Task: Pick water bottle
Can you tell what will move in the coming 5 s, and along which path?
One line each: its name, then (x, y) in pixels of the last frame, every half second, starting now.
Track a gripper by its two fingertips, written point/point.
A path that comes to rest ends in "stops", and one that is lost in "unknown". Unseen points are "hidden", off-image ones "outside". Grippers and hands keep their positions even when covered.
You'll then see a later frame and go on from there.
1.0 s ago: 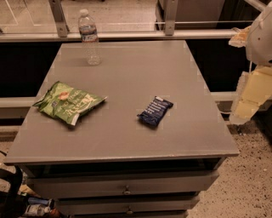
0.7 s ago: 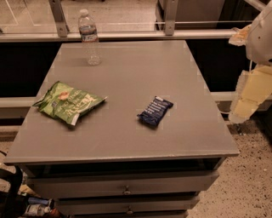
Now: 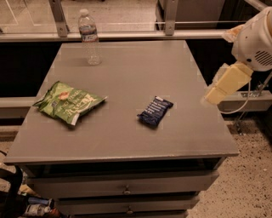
robot gripper with yellow fingers: (204, 104)/(207, 92) (178, 83)/(181, 73) (159, 60)/(162, 52) (148, 51)/(151, 43) (138, 42)/(140, 34) (125, 35)/(127, 28) (108, 33)/(112, 27) (91, 37)/(95, 30) (78, 38)/(83, 32) (75, 38)/(81, 30) (73, 37)/(79, 29)

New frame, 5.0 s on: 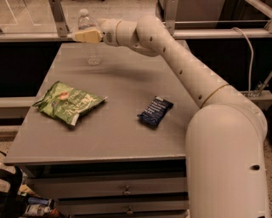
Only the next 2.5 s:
clear plastic water bottle: (90, 38) (89, 38) (87, 39) (84, 31) (80, 24) (78, 19)
robot gripper with yellow fingers: (73, 37)/(79, 29) (75, 33)/(79, 29) (75, 33)/(77, 29) (70, 26)/(73, 22) (65, 18)/(68, 15) (62, 14)/(65, 10)

